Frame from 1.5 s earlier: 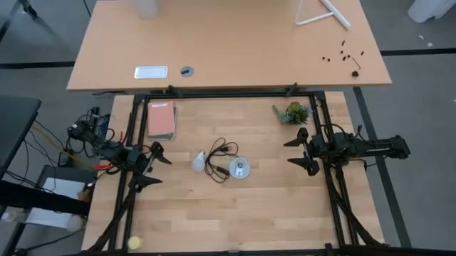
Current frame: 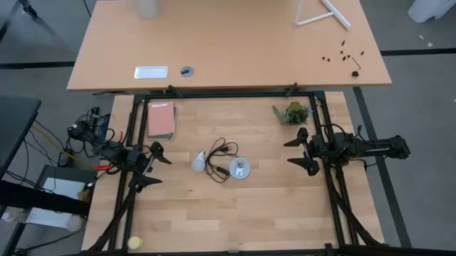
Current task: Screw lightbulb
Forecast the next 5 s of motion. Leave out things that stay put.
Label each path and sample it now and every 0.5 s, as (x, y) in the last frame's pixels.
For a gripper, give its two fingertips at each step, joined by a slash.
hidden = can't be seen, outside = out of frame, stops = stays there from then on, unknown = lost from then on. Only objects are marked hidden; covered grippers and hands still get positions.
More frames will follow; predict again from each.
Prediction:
robot's left gripper: (171, 165)/(161, 182) (171, 165)/(161, 182) (170, 165)/(159, 181) (170, 161)/(159, 176) (171, 142)/(167, 157) (171, 135)/(174, 148) (187, 147)/(192, 164) (196, 161)/(203, 174) (188, 162)/(197, 172) (193, 162)/(202, 170) (193, 160)/(205, 168)
robot's right gripper: (287, 159)/(283, 145) (290, 157)/(285, 142) (290, 146)/(288, 132) (290, 147)/(288, 133) (286, 156)/(283, 142) (276, 154)/(276, 139) (252, 152)/(253, 137) (239, 155)/(240, 139) (241, 155)/(242, 139) (236, 157)/(238, 142) (234, 156)/(236, 141)

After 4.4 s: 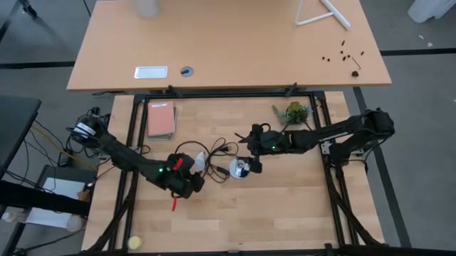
white lightbulb: (199, 162) (199, 161) (199, 159) (198, 158) (200, 159) (205, 159) (221, 157) (229, 159) (236, 162) stops
robot's left gripper: (193, 164)/(203, 172) (193, 160)/(203, 168) (194, 153)/(208, 162) (190, 153)/(203, 163) (193, 155)/(201, 161) (201, 155)/(209, 165) (220, 152)/(225, 165) (226, 154)/(231, 167) (238, 156)/(242, 169) stops
robot's right gripper: (237, 157)/(238, 142) (234, 156)/(236, 141) (234, 156)/(235, 140) (234, 156)/(235, 141) (233, 156)/(235, 141) (235, 164)/(233, 148) (233, 158)/(235, 144) (235, 156)/(238, 143) (243, 158)/(246, 145) stops

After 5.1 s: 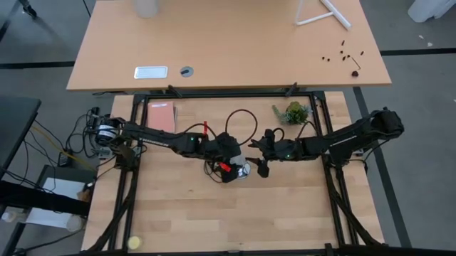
robot's left gripper: (240, 153)/(242, 166) (241, 152)/(244, 165) (243, 155)/(246, 167) (245, 158)/(247, 173) (246, 155)/(248, 172) (247, 149)/(250, 167) (244, 159)/(246, 177) (219, 169)/(222, 183) (213, 167)/(218, 179) (220, 157)/(223, 169) (230, 161)/(233, 173)
robot's right gripper: (245, 158)/(248, 146) (244, 159)/(247, 147) (245, 160)/(248, 148) (245, 159)/(248, 147) (245, 159)/(248, 147) (246, 158)/(248, 146) (254, 152)/(258, 139) (256, 154)/(258, 141) (255, 152)/(256, 137) (255, 148)/(257, 133) (253, 150)/(252, 136)

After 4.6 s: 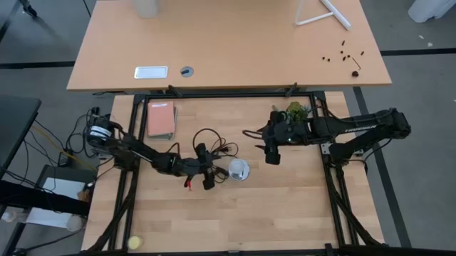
white lightbulb: (237, 167) (238, 167) (240, 167) (242, 166) (244, 163) stops
robot's left gripper: (222, 159)/(225, 170) (233, 161)/(236, 173) (240, 161)/(243, 172) (240, 162)/(242, 170) (243, 160)/(245, 168) (247, 155)/(250, 163) (248, 156)/(251, 164) (247, 156)/(250, 164) (248, 157)/(250, 165) (248, 158)/(250, 167) (248, 161)/(250, 169)
robot's right gripper: (255, 145)/(257, 131) (252, 152)/(251, 138) (252, 156)/(250, 141) (253, 156)/(252, 141) (260, 167)/(256, 151) (262, 170)/(258, 151) (257, 170)/(252, 151) (250, 168)/(246, 150) (249, 167)/(245, 151) stops

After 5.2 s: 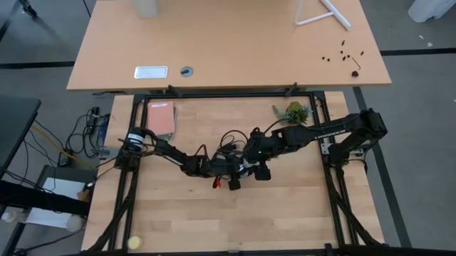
robot's left gripper: (248, 161)/(250, 170) (248, 159)/(250, 170) (247, 159)/(250, 170) (247, 158)/(250, 169) (247, 160)/(249, 168) (246, 160)/(249, 168) (246, 158)/(250, 171) (242, 158)/(246, 171) (240, 158)/(243, 171) (236, 154)/(240, 168) (236, 156)/(240, 169)

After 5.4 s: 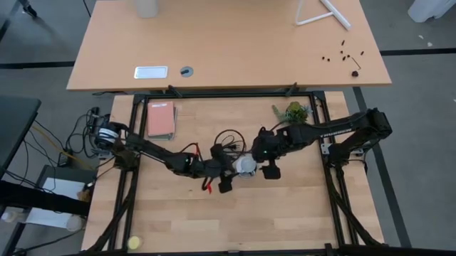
robot's right gripper: (260, 170)/(258, 154) (257, 170)/(255, 153) (258, 174)/(257, 157) (256, 173)/(255, 157) (253, 167)/(253, 151) (253, 165)/(253, 149) (253, 164)/(253, 148) (254, 165)/(254, 149) (255, 165)/(255, 149) (257, 161)/(257, 145) (258, 162)/(258, 146)

